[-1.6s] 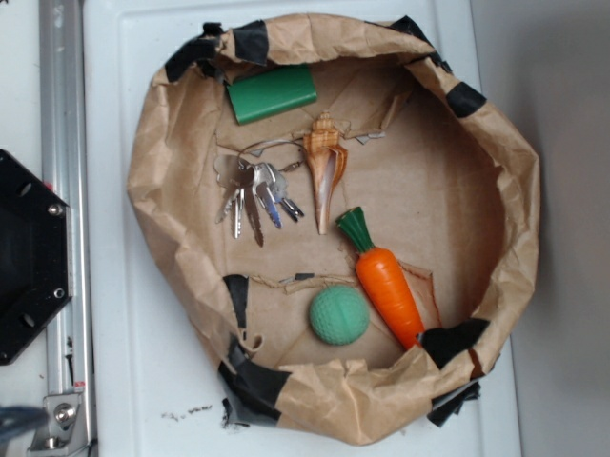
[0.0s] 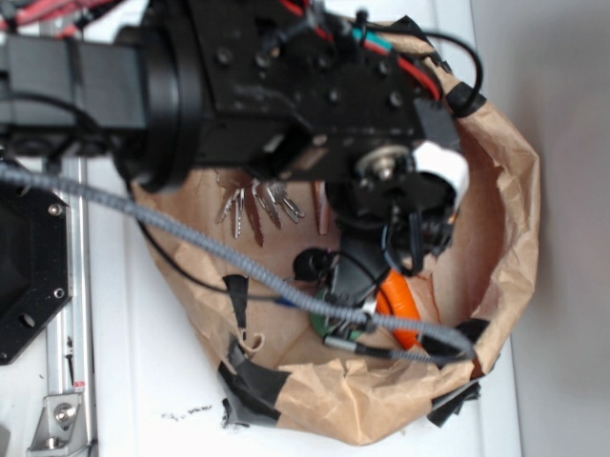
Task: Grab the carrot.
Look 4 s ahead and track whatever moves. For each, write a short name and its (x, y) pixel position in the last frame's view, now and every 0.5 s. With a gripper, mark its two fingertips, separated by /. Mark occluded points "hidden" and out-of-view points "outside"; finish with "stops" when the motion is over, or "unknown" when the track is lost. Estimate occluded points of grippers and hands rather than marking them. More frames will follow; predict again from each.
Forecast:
orange toy carrot: (384, 284) (414, 301) (424, 307) (397, 293) (392, 290) (400, 309) (396, 317) (369, 293) (330, 177)
green dimpled ball: (338, 315) hidden hidden (325, 306) (328, 339) (325, 337) (312, 339) (313, 344) (387, 349)
black robot gripper: (343, 243)/(415, 257) (347, 298)/(415, 313) (376, 319)/(405, 326) (353, 255)/(413, 272) (372, 228)/(443, 249) (376, 280)/(439, 311) (364, 300)/(417, 323) (344, 284)/(386, 289) (303, 171)/(351, 173)

